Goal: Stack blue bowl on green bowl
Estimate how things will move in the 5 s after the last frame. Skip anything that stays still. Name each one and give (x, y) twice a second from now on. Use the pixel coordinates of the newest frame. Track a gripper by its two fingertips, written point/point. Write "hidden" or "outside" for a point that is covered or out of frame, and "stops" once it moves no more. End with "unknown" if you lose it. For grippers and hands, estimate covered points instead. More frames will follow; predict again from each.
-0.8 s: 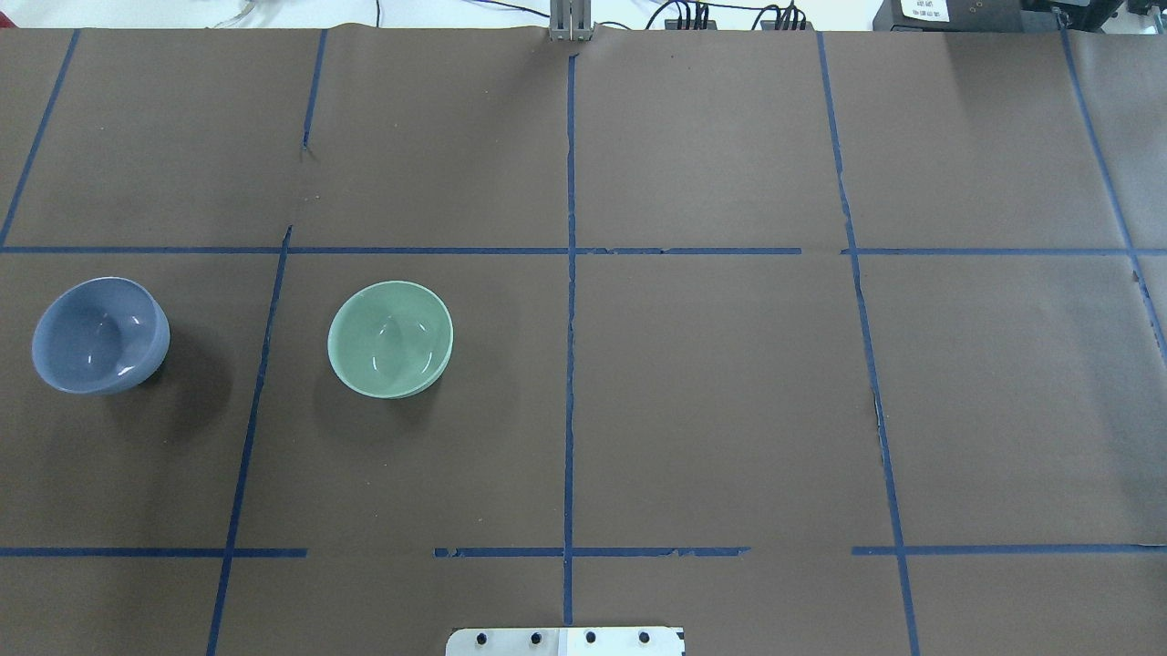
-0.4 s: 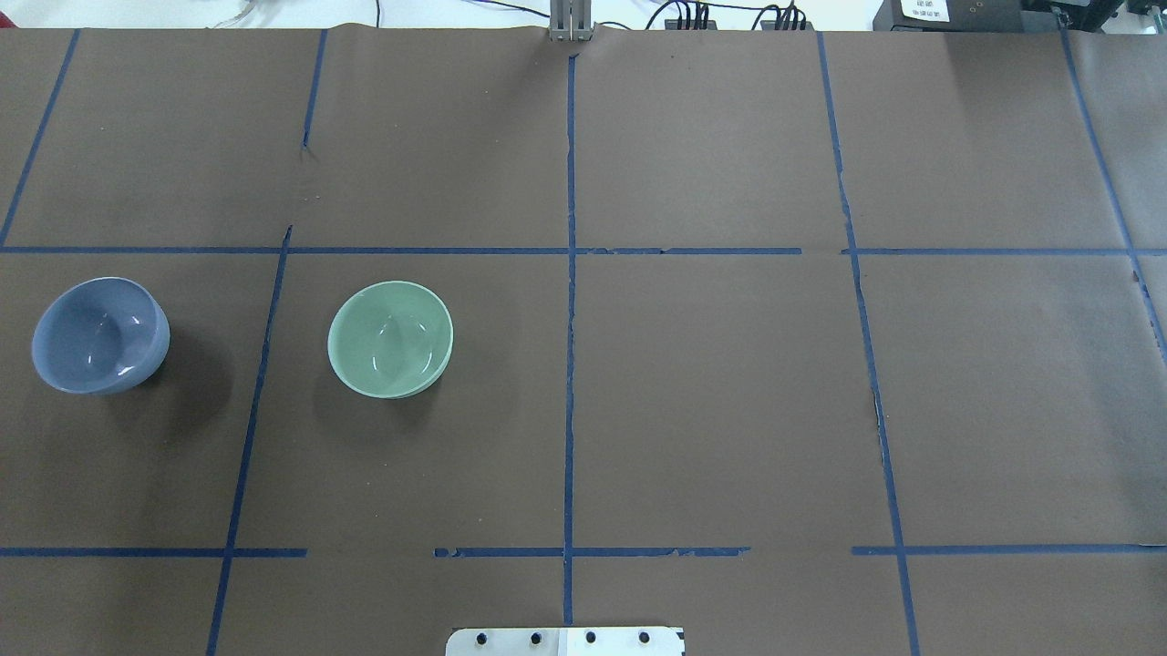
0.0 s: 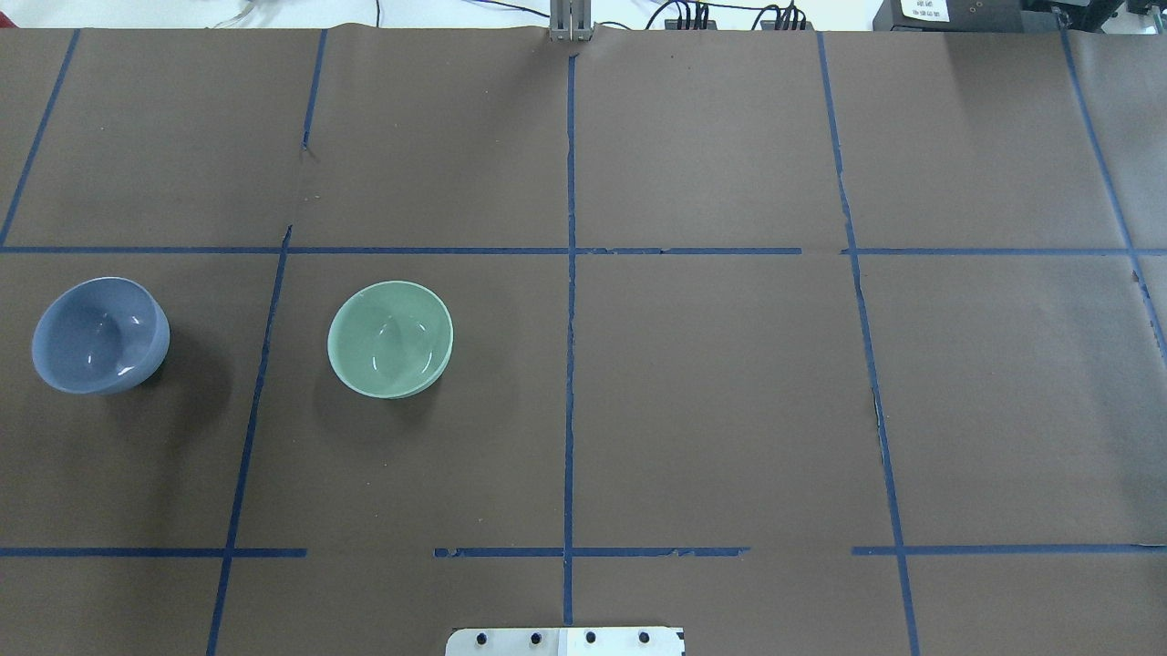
blue bowl: (102, 335) (102, 335) (102, 335) (95, 339) (81, 346) (68, 353) (21, 298) (86, 258) (206, 267) (305, 300) (362, 323)
robot's left gripper: outside outside outside/(56, 330) (30, 354)/(83, 354) (55, 355)/(64, 355) (30, 357)/(32, 357) outside outside (188, 292)/(192, 291) (279, 316)/(282, 315) (309, 342)/(312, 341)

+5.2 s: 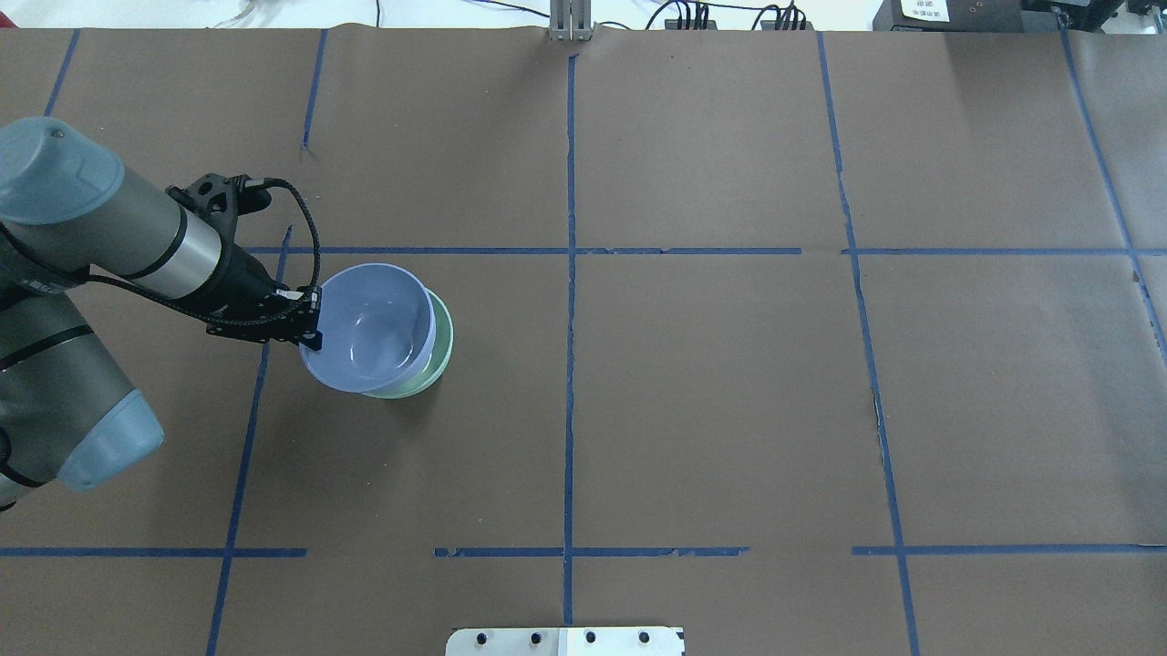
robot's left gripper: (315, 343)/(318, 343) (316, 343)/(331, 341) (283, 334)/(344, 325) (179, 234)/(249, 231) (20, 169)/(90, 193) outside outside outside stops

